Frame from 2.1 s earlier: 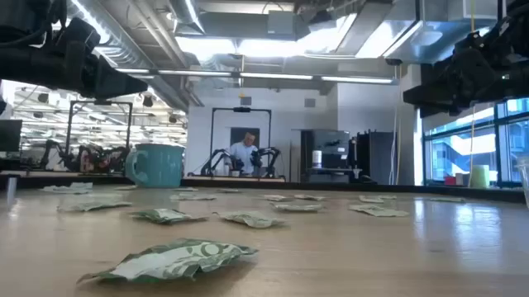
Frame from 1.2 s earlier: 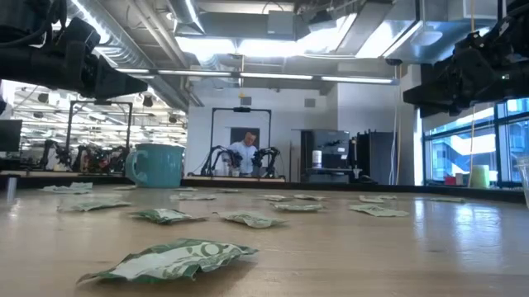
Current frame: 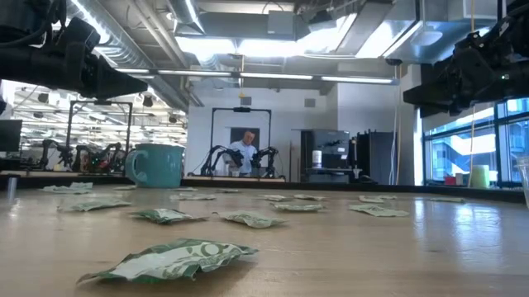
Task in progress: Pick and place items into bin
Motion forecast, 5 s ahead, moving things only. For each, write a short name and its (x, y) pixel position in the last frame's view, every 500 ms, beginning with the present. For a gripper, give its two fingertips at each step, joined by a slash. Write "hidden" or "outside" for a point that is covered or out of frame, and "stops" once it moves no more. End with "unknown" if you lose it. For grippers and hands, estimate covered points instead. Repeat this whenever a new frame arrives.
green and white packet: (185, 189) (185, 189) (185, 189) (185, 189) (185, 189) (185, 189) (185, 189) (184, 189) (187, 177) (199, 132) (183, 115)
robot's left gripper: (148, 89)/(148, 89) (149, 88)/(148, 88) (152, 84)/(151, 82) (164, 104)/(163, 101) (189, 140)/(190, 140) (194, 171)/(195, 172) (190, 187)/(191, 189) (191, 190)/(191, 190) (203, 175)/(203, 175) (202, 122)/(202, 122) (189, 117)/(189, 117)
robot's right gripper: (403, 95)/(404, 99) (403, 95)/(404, 99) (403, 92)/(404, 97) (404, 76)/(406, 81) (405, 70)/(407, 75) stops

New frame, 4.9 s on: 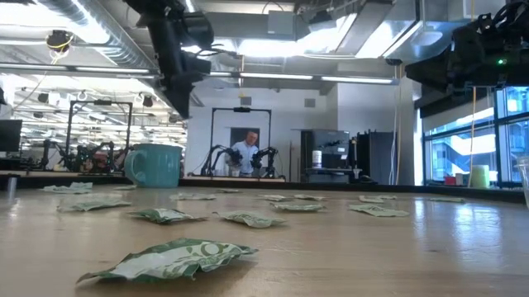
green and white packet: (179, 118) (201, 104) (223, 90) (232, 79) (235, 71) (236, 69) (238, 67) (239, 65) (271, 70) (350, 83) (430, 97)
robot's left gripper: (185, 117)/(185, 117) (200, 112)/(200, 112) (234, 88)/(234, 88) (246, 69)/(246, 69) (246, 60)/(246, 60) (246, 60)/(246, 60) (250, 56)/(250, 56) (250, 56)/(250, 56) (250, 56)/(250, 56) (238, 62)/(235, 54) (222, 78)/(221, 74)
robot's right gripper: (405, 69)/(407, 74) (405, 68)/(407, 73) (397, 95)/(396, 94) (359, 53)/(353, 52) (285, 52)/(281, 47) (263, 52)/(259, 46) (257, 55)/(254, 48) (258, 60)/(256, 55) (257, 59)/(257, 59) (265, 65)/(265, 65) (400, 74)/(400, 74)

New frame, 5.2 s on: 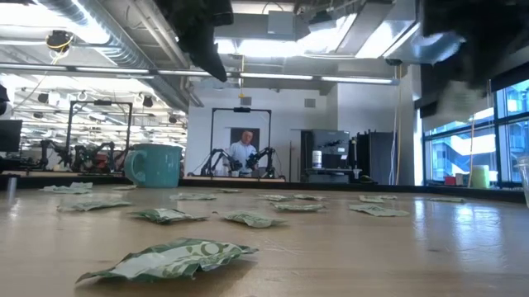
robot's left gripper: (224, 81)/(223, 77) (223, 86)/(222, 82) (223, 86)/(222, 82) (222, 87)/(222, 84) (212, 79)/(211, 77) (188, 89)/(186, 86) (165, 76)/(163, 72) (164, 75)/(162, 72) (164, 75)/(163, 72) (164, 76)/(163, 73) (164, 83)/(164, 81)
robot's right gripper: (482, 88)/(482, 88) outside outside outside (479, 133)/(479, 133) (445, 133)/(444, 132) (442, 141)/(445, 141) (453, 180)/(458, 179) (456, 200)/(460, 197) (462, 202)/(463, 202) (429, 149)/(429, 149)

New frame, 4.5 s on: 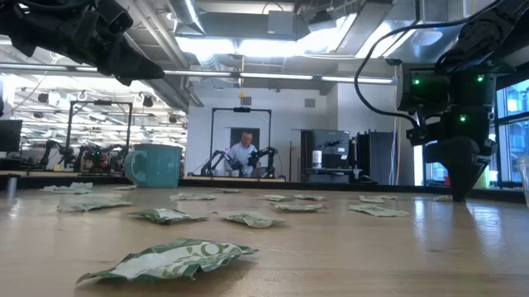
robot's right gripper: (462, 202)/(463, 202) (429, 149)/(429, 149) outside outside outside outside (504, 126)/(506, 125) (392, 141)/(394, 141) (385, 167)/(387, 166) (387, 177)/(391, 173) (396, 194)/(400, 193)

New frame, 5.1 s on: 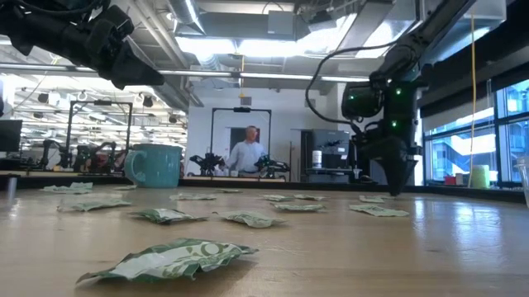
green and white packet: (385, 197) (381, 196) (377, 196) (376, 193) (377, 189) (384, 180) hidden hidden hidden hidden hidden
robot's right gripper: (393, 193)/(396, 192) (392, 194)/(396, 193) (381, 192)/(385, 192) (379, 197)/(383, 197) (383, 196)/(384, 196) (386, 168)/(386, 168) (457, 110)/(457, 110) outside outside outside (381, 124)/(385, 128)

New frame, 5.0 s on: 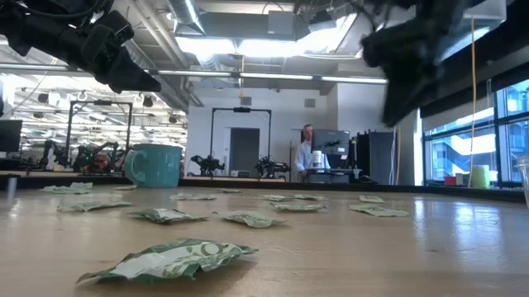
robot's right gripper: (381, 124)/(385, 128) (376, 186)/(378, 185) (379, 201)/(381, 200) (380, 184)/(381, 184) (492, 119)/(492, 119) outside outside outside (444, 118)/(444, 122) (324, 156)/(323, 157) (320, 190)/(320, 188)

